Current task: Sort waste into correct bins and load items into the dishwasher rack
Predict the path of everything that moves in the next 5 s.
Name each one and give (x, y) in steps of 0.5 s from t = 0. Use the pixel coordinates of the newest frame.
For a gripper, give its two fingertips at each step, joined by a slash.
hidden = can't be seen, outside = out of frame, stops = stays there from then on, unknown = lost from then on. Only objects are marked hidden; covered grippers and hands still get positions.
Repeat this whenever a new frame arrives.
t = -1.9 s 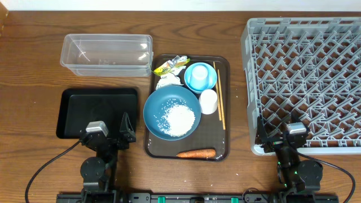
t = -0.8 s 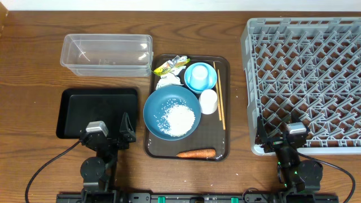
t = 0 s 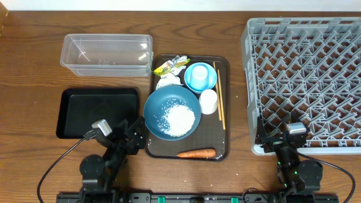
dark blue plate: (172, 113) (172, 113) (172, 113) (172, 113) (172, 113) (172, 113) (172, 113) (172, 113) (172, 113) (168, 116) (165, 111)
white rice: (178, 120) (178, 120) (178, 120) (178, 120) hidden (178, 120) (178, 120) (178, 120) (178, 120) (175, 121) (172, 115)
robot's left gripper: (126, 120)/(142, 118) (120, 115)/(143, 108) (138, 127)/(163, 123) (140, 113)/(169, 114) (168, 117)/(193, 126) (176, 120)/(196, 132) (180, 126)/(195, 135) (186, 128)/(196, 134) (189, 131)/(193, 134) (190, 134)/(191, 134) (192, 129)/(193, 129)

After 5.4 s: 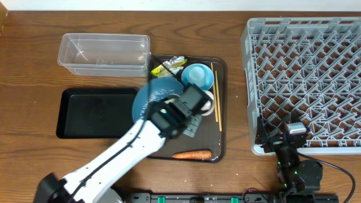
dark blue plate: (162, 106) (137, 100) (117, 98) (115, 95) (112, 92) (106, 94) (101, 94) (98, 94) (101, 97) (122, 102) (151, 110)
white rice: (169, 111) (143, 109) (122, 113) (114, 110) (107, 111) (104, 119) stops
robot's left gripper: (186, 117)/(187, 117) (157, 98)/(158, 98) (143, 88)/(143, 88) (130, 82)/(130, 82) (112, 79)/(112, 78) (104, 78)/(104, 78) (95, 81)/(95, 80) (87, 79)/(87, 79) (90, 82)/(90, 82) (129, 94)/(129, 93) (177, 109)/(178, 109)

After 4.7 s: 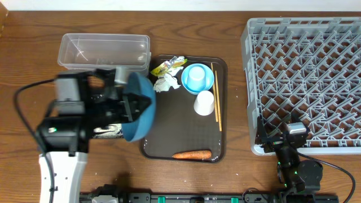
dark blue plate: (138, 107) (160, 113) (164, 115) (166, 118) (169, 120) stops
robot's left gripper: (151, 101)/(151, 101) (188, 110)/(189, 110) (192, 115)/(193, 115) (187, 111)/(200, 113) (181, 122)/(193, 124) (197, 144)/(210, 150) (192, 149)/(206, 146) (185, 159)/(197, 150) (192, 160)/(203, 149) (193, 161)/(203, 151) (195, 160)/(201, 154)

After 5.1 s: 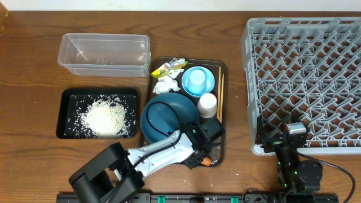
orange carrot: (193, 156) (196, 156) (194, 148) hidden hidden (104, 111) (104, 111) hidden (104, 111) stops
robot's left gripper: (196, 160)/(201, 154) (199, 159)/(203, 155) (201, 148)/(205, 144) (129, 117)/(132, 111) (102, 112)/(103, 105) (103, 116)/(105, 108) (114, 93)/(127, 76) (166, 102)/(190, 103) (162, 70)/(190, 75) (156, 56)/(182, 64) (165, 60)/(188, 68)

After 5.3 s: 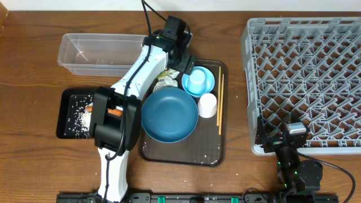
yellow foil wrapper: (169, 68) (169, 68) (169, 68) (170, 68) (171, 62) (145, 50) (108, 50) (102, 58) stops
robot's left gripper: (169, 57)/(190, 66) (170, 62)/(187, 69) (175, 64)/(183, 67) (181, 66)/(182, 66) (188, 50)/(189, 50) (138, 25)/(138, 25) (93, 34)/(111, 18) (150, 44)/(161, 40) (168, 52)/(168, 52) (179, 64)/(180, 64) (181, 68)/(182, 68)

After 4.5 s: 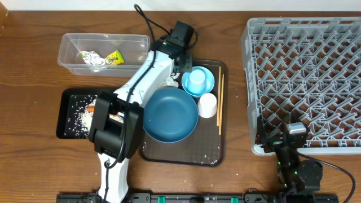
light blue bowl: (198, 81) (198, 81) (201, 82) (211, 85) stops
light blue cup: (197, 80) (197, 80) (199, 80) (211, 83) stops
robot's left gripper: (180, 65)/(181, 65) (181, 68)/(182, 68) (183, 78)/(183, 78) (193, 84)/(194, 84) (176, 74)/(182, 75) (174, 68)/(186, 70) (174, 68)/(186, 70) (173, 70)/(186, 72) (173, 70)/(186, 73) (176, 74)/(183, 75) (179, 67)/(179, 67)

